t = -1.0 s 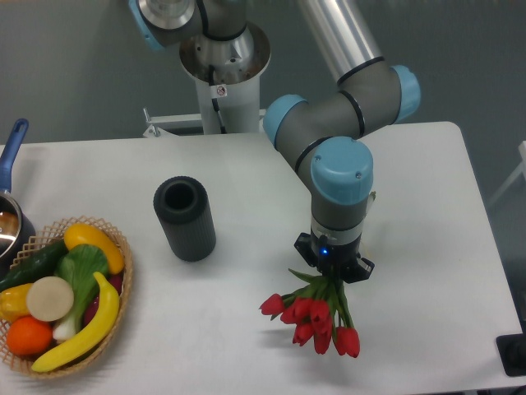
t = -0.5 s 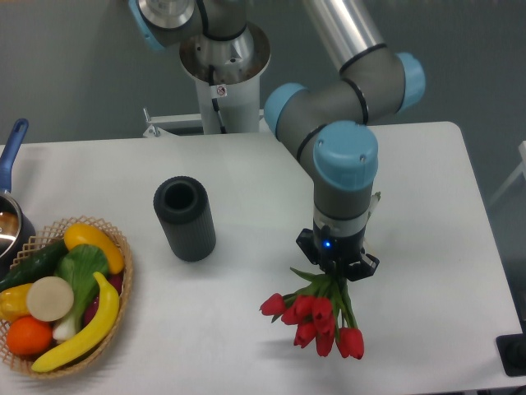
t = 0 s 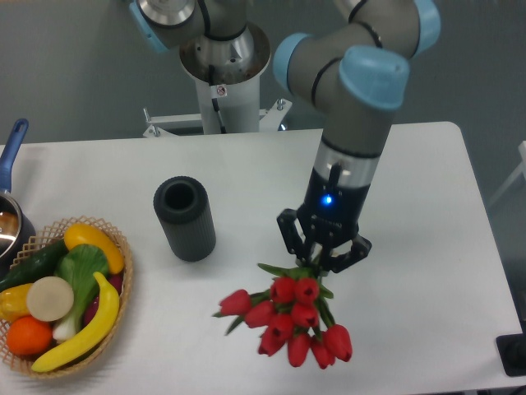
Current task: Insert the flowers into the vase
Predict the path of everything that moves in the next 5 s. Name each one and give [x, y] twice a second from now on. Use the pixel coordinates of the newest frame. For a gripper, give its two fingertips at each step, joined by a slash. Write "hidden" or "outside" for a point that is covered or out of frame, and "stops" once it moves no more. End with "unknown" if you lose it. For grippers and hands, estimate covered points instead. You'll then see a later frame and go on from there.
red tulip bouquet: [293, 305] [225, 258] [172, 179] [159, 138] [157, 139] [154, 145] [152, 154] [153, 168] [155, 182] [156, 188] [156, 188]
gripper: [310, 280]/[310, 280] [244, 271]/[244, 271] [188, 179]/[188, 179] [174, 149]/[174, 149] [172, 150]/[172, 150] [161, 147]/[161, 147] [164, 166]/[161, 163] [162, 181]/[156, 174] [182, 197]/[150, 159] [186, 196]/[154, 159] [225, 178]/[186, 147]

